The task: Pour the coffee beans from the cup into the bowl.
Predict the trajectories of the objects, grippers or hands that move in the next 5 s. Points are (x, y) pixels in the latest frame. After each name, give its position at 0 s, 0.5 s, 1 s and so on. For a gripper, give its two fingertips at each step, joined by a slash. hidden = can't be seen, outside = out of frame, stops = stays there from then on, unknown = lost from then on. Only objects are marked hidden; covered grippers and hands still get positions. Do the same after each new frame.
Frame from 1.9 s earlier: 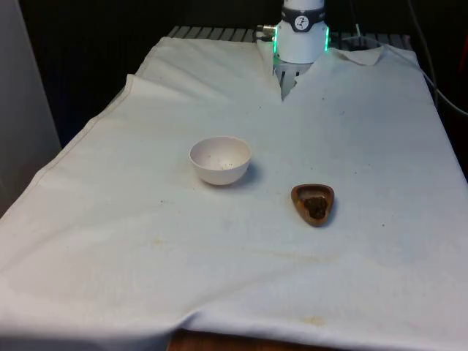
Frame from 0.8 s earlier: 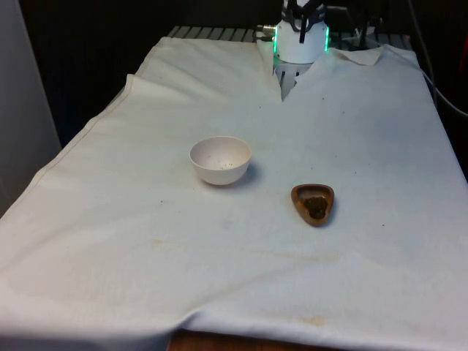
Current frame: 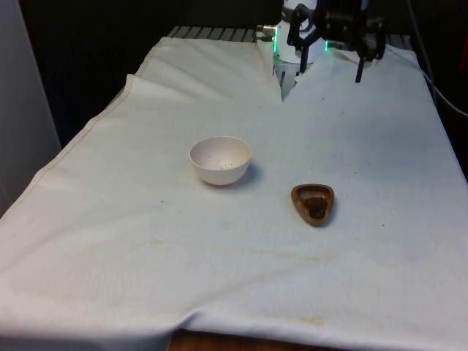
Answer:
black robot gripper: (302, 72)/(358, 82) (301, 92)/(355, 104) (302, 107)/(353, 121) (299, 123)/(346, 140) (297, 128)/(340, 148) (297, 129)/(338, 150) (298, 140)/(335, 164) (297, 149)/(330, 174) (295, 151)/(324, 177) (296, 154)/(320, 182) (296, 157)/(317, 186)

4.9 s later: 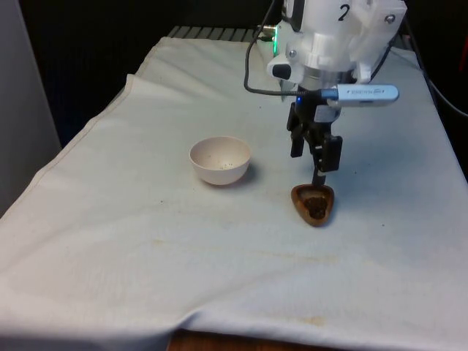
brown wooden cup: (313, 204) (313, 204) (313, 204) (311, 202) (307, 199) (305, 190) (303, 172) (301, 154) (298, 140) (291, 132) (276, 121)
dark coffee beans: (315, 207) (315, 207) (315, 207) (312, 205) (306, 202) (303, 193) (301, 177) (300, 158) (298, 143) (292, 135) (278, 124)
black robot gripper: (296, 156)/(317, 185) (296, 159)/(314, 188) (295, 164)/(308, 194) (295, 171)/(303, 194) (296, 181)/(299, 191) (295, 177)/(296, 182) (293, 160)/(294, 165) (291, 142)/(292, 147) (287, 128)/(288, 134) (280, 121)/(282, 126) (265, 110)/(266, 115)

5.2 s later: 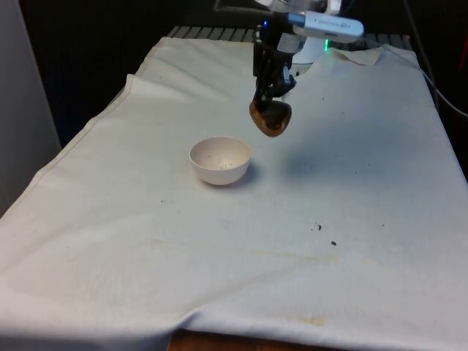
brown wooden cup: (271, 117) (244, 110) (222, 111) (218, 107) (214, 103) (211, 102) (206, 103) (199, 102) (190, 107) (189, 102) (194, 99)
dark coffee beans: (273, 120) (245, 113) (224, 114) (221, 110) (218, 107) (216, 106) (213, 107) (205, 107) (196, 111) (196, 106) (202, 104)
black robot gripper: (259, 105)/(260, 110) (233, 99)/(234, 104) (212, 99)/(214, 105) (206, 95)/(208, 100) (200, 91)/(204, 96) (195, 88)/(200, 94) (189, 88)/(195, 93) (181, 88)/(187, 93) (170, 90)/(178, 95) (168, 83)/(176, 89) (172, 80)/(180, 86)

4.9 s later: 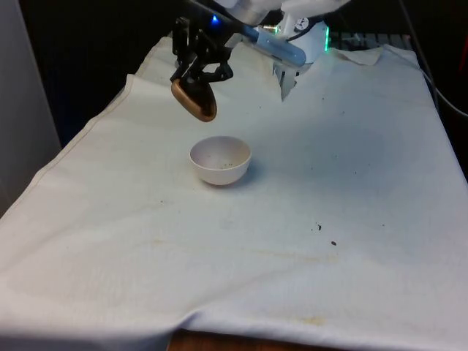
brown wooden cup: (195, 99) (190, 99) (190, 99) (201, 104) (205, 109) (196, 103) (197, 103) (192, 99) (194, 87) (203, 79) (203, 73)
dark coffee beans: (203, 104) (198, 104) (198, 103) (209, 109) (213, 113) (204, 108) (205, 110) (202, 108) (204, 99) (212, 91) (211, 88)
black robot gripper: (173, 80)/(181, 86) (168, 80)/(177, 86) (167, 79)/(177, 85) (180, 84)/(189, 90) (184, 87)/(194, 93) (178, 79)/(186, 86) (179, 78)/(188, 85) (177, 72)/(186, 79) (181, 59)/(190, 67) (192, 50)/(202, 57) (195, 43)/(203, 51)

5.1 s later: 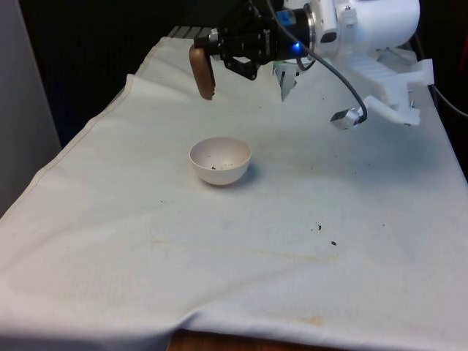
brown wooden cup: (203, 72) (208, 67) (212, 64) (215, 61) (217, 57) (219, 52) (221, 47) (222, 38) (223, 38) (224, 33) (228, 22)
dark coffee beans: (211, 87) (222, 143) (221, 154) (220, 165) stops
black robot gripper: (195, 42)/(203, 50) (202, 37)/(211, 46) (207, 34)/(214, 42) (212, 31)/(217, 37) (216, 28)/(221, 34) (221, 23)/(225, 31) (224, 19)/(228, 26) (228, 9)/(231, 16) (228, 8)/(232, 16) (229, 4)/(232, 11) (230, 1)/(234, 2)

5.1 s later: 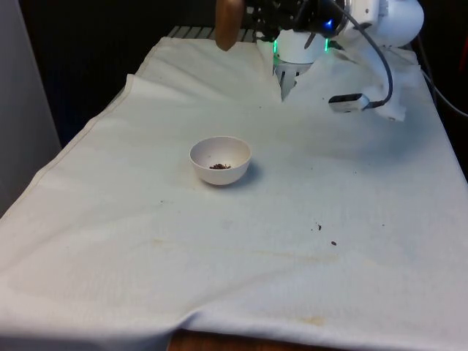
brown wooden cup: (229, 19) (230, 17) (231, 20) (233, 27) (235, 37) (238, 48) (243, 57) (247, 66) (251, 76) (254, 85) (258, 94)
black robot gripper: (230, 0)/(235, 0) (228, 0)/(234, 0) (227, 0)/(233, 1) (227, 2)/(234, 7) (229, 8)/(236, 16) (231, 19)/(238, 27) (234, 29)/(241, 38) (236, 40)/(244, 47) (238, 50)/(247, 57) (241, 61)/(250, 67) (243, 71)/(252, 76)

